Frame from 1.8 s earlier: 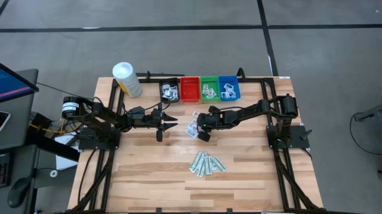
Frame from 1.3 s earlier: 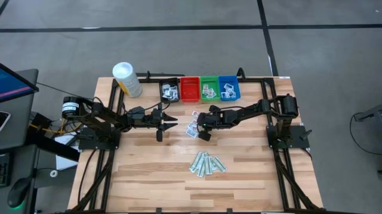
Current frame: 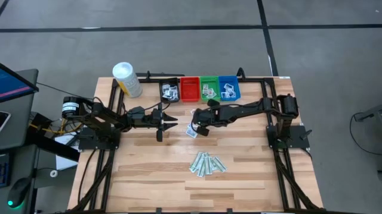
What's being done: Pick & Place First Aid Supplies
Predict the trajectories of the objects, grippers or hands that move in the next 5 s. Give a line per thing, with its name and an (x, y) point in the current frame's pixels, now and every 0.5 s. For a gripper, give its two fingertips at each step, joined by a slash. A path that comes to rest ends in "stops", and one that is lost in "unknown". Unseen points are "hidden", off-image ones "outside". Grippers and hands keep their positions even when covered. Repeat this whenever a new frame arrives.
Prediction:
robot's right gripper: (202, 115)/(203, 115) (197, 131)/(197, 131) (203, 123)/(203, 122) (203, 125)/(203, 123) (201, 123)/(201, 121) (200, 125)/(202, 119) (202, 124)/(203, 119) (203, 122)/(203, 121) (205, 102)/(205, 102) (209, 87)/(210, 86) (208, 88)/(209, 87)

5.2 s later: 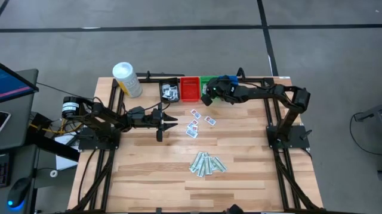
robot's right gripper: (208, 88)/(210, 86) (200, 103)/(202, 100) (205, 117)/(206, 113) (208, 120)/(210, 116) (207, 120)/(210, 116) (207, 123)/(212, 117) (208, 122)/(211, 118) (208, 122)/(210, 119) (209, 120)/(209, 120) (206, 114)/(206, 114) (206, 109)/(206, 109)

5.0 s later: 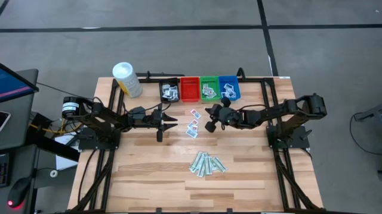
robot's left gripper: (178, 121)/(178, 124) (178, 121)/(178, 124) (178, 121)/(178, 124) (178, 121)/(178, 124) (178, 121)/(178, 124) (178, 121)/(178, 124) (178, 121)/(178, 124) (178, 122)/(178, 126) (178, 130)/(177, 134) stops
robot's right gripper: (206, 109)/(206, 109) (206, 102)/(206, 102) (209, 85)/(209, 85) (207, 83)/(207, 83) (207, 84)/(208, 83) (198, 93)/(201, 89) (191, 120)/(191, 115) (196, 137)/(195, 133) (195, 133)/(196, 129) (196, 136)/(198, 131) (191, 139)/(195, 131)

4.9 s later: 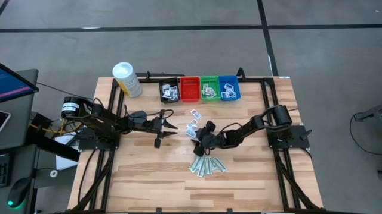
white sachet with red and blue print: (191, 133) (191, 133) (190, 135) (193, 128) (195, 122) (198, 105) (207, 89) (208, 88) (209, 92) hidden (211, 93)
robot's right gripper: (191, 139)/(195, 132) (193, 139)/(196, 132) (194, 137)/(195, 134) (192, 137)/(193, 134) (194, 130)/(195, 127) (202, 108)/(203, 106) (210, 92)/(212, 90) (211, 91)/(213, 89) (211, 91)/(213, 88) (203, 96)/(208, 90) (192, 127)/(192, 120)

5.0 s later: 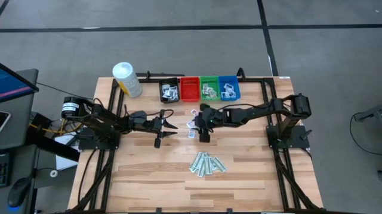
robot's right gripper: (192, 127)/(192, 120) (191, 134)/(192, 124) (191, 139)/(192, 129) (191, 138)/(193, 128) (191, 140)/(193, 130) (192, 140)/(193, 130) (192, 139)/(193, 131) (192, 138)/(193, 133) (192, 136)/(193, 134) (193, 134)/(193, 132) (193, 133)/(193, 131)

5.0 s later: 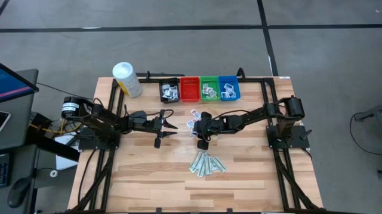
robot's right gripper: (193, 133)/(193, 131) (192, 136)/(193, 129) (191, 138)/(194, 127) (192, 136)/(194, 127) (192, 135)/(194, 128) (194, 133)/(195, 128) (196, 129)/(197, 126) (196, 134)/(198, 127) (195, 134)/(200, 126) stops

